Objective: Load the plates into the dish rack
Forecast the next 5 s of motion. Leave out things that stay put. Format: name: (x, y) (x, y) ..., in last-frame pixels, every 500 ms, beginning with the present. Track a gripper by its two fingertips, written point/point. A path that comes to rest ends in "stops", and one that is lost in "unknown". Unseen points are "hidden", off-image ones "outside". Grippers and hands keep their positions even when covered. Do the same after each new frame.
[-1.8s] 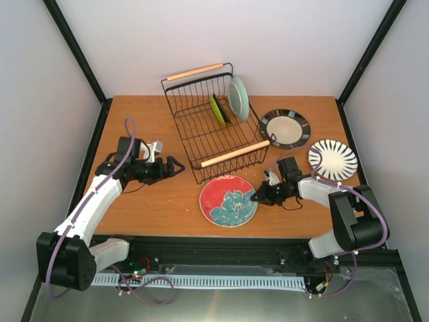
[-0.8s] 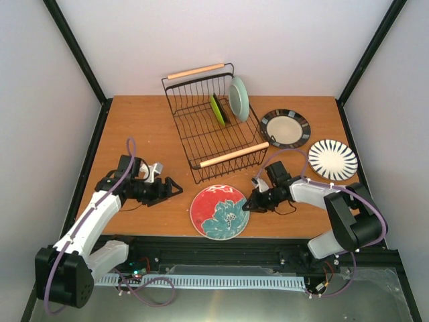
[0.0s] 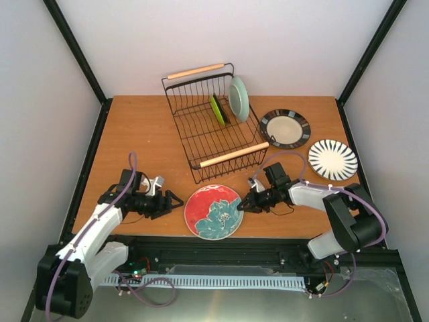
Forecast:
red plate with teal flower: (214, 213) (212, 212) (209, 212) (205, 212) (199, 207) (197, 207) (195, 207) (189, 208) (184, 207) (184, 185) (189, 150)
robot's left gripper: (171, 211)/(183, 203) (171, 211)/(182, 203) (171, 211)/(182, 203) (171, 209)/(182, 202) (171, 211)/(181, 204) (172, 210)/(177, 206) (172, 207)/(173, 207) (164, 208)/(165, 208) (156, 215)/(157, 214) (156, 192)/(157, 191) (166, 143)/(167, 142)
robot's right gripper: (237, 208)/(238, 208) (235, 207)/(236, 207) (235, 206)/(235, 206) (230, 206)/(230, 207) (223, 201)/(224, 201) (221, 202)/(222, 202) (221, 202)/(221, 202) (215, 202)/(216, 202) (209, 203)/(210, 203) (211, 181)/(213, 181) (216, 136)/(220, 137)

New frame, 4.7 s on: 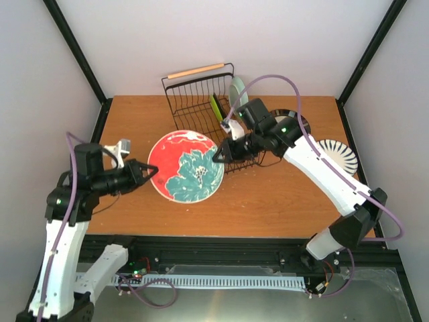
red plate with teal flower: (186, 166) (193, 135) (199, 111) (200, 116) (195, 110) (196, 103) (195, 108) (197, 111) (199, 113) (200, 120) (200, 123)
robot's left gripper: (158, 170)/(159, 169) (170, 123)/(170, 122) (172, 116)/(173, 115) (173, 121)/(173, 120) (171, 114)/(171, 113) (170, 108)/(171, 106) (170, 114)/(170, 113) (173, 117)/(173, 116) (174, 118)/(175, 117) (174, 121)/(174, 120) (173, 120)/(177, 112)
robot's right gripper: (212, 160)/(215, 160) (217, 118)/(222, 118) (213, 106)/(219, 107) (231, 95)/(238, 97) (240, 104)/(254, 98) (211, 144)/(223, 118) (207, 132)/(217, 107) (197, 139)/(205, 114) (196, 134)/(199, 124) (197, 138)/(197, 136) (196, 138)/(196, 137)

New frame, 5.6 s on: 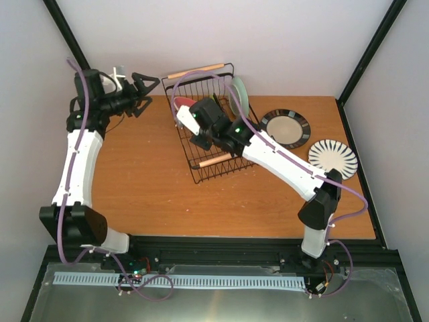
red plate with teal flower: (200, 115) (205, 98) (198, 95) (204, 95) (200, 96) (202, 96) (204, 98) (205, 102) (208, 107) stops
robot's left gripper: (152, 99)/(159, 81) (141, 106)/(152, 89) (141, 108)/(154, 92) (142, 116)/(156, 103) stops
robot's right gripper: (197, 127)/(198, 126) (203, 97)/(203, 97) (194, 98)/(195, 98) (201, 95)/(202, 94) (198, 96)/(199, 96) (200, 97)/(201, 97) (202, 98)/(203, 98) (202, 102)/(203, 101) (207, 109)/(208, 109) (205, 108)/(209, 106) (203, 110)/(211, 107)

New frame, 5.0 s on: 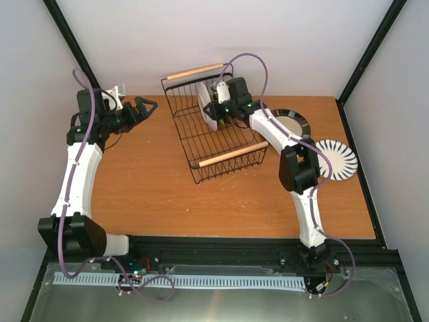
robot's left gripper: (141, 116)/(156, 104) (141, 115)/(155, 103) (137, 114)/(151, 99) (134, 117)/(148, 103) (138, 126)/(151, 112) (139, 126)/(152, 111) (144, 136)/(157, 122) (145, 137)/(158, 125) (145, 140)/(159, 128) stops
robot's right gripper: (204, 110)/(211, 107) (218, 102)/(228, 99) (291, 98)/(303, 107) (295, 136)/(299, 150) (310, 167)/(309, 182) (315, 130)/(321, 146) (308, 150)/(323, 154) (307, 168)/(320, 167) (303, 169)/(317, 167) (308, 167)/(317, 166) (312, 164)/(313, 164)

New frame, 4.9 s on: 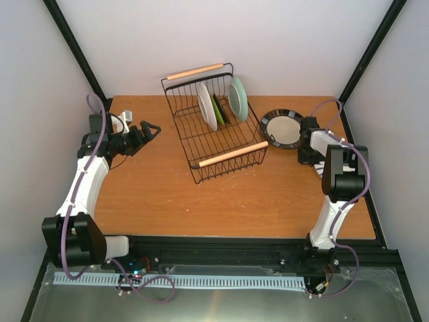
white plate with blue stripes: (336, 162) (330, 169) (305, 186) (304, 203) (293, 208) (276, 209) (270, 208) stops
robot's left gripper: (146, 141)/(160, 129) (145, 140)/(159, 129) (147, 152)/(161, 141) (153, 162)/(166, 152) (150, 181)/(163, 171) (151, 198)/(165, 186) (152, 194)/(166, 181) (153, 191)/(167, 178) (149, 177)/(164, 164) (147, 173)/(162, 160) (147, 173)/(162, 160)
robot's right gripper: (312, 164)/(313, 164) (305, 169)/(305, 169) (276, 187)/(276, 187) (276, 199)/(276, 199) (267, 205)/(267, 205) (249, 210)/(249, 210) (233, 208)/(235, 208) (238, 198)/(247, 197) (272, 147)/(282, 150) (259, 148)/(268, 152) (252, 144)/(259, 147)

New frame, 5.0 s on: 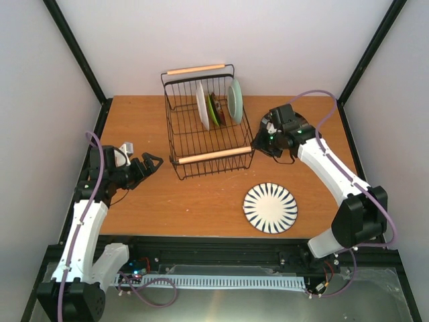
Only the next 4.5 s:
white plate with blue stripes: (270, 208) (270, 208) (270, 208) (270, 208) (270, 208) (270, 208) (263, 206) (240, 203) (220, 203) (216, 204)
black wire dish rack: (207, 123) (211, 122) (214, 122) (217, 123) stops
robot's left gripper: (147, 173)/(162, 160) (147, 174)/(163, 161) (148, 174)/(164, 161) (155, 192)/(170, 180) (164, 191)/(180, 180) (163, 183)/(180, 173) (163, 193)/(180, 182) (165, 200)/(181, 189) stops
robot's right gripper: (252, 144)/(258, 147) (261, 138)/(262, 139) (269, 135)/(271, 136) (280, 117)/(290, 122) (292, 177)/(304, 185) (289, 197)/(301, 205) (283, 202)/(295, 208) (254, 195)/(264, 198) (236, 199)/(243, 201) (237, 201)/(242, 202)

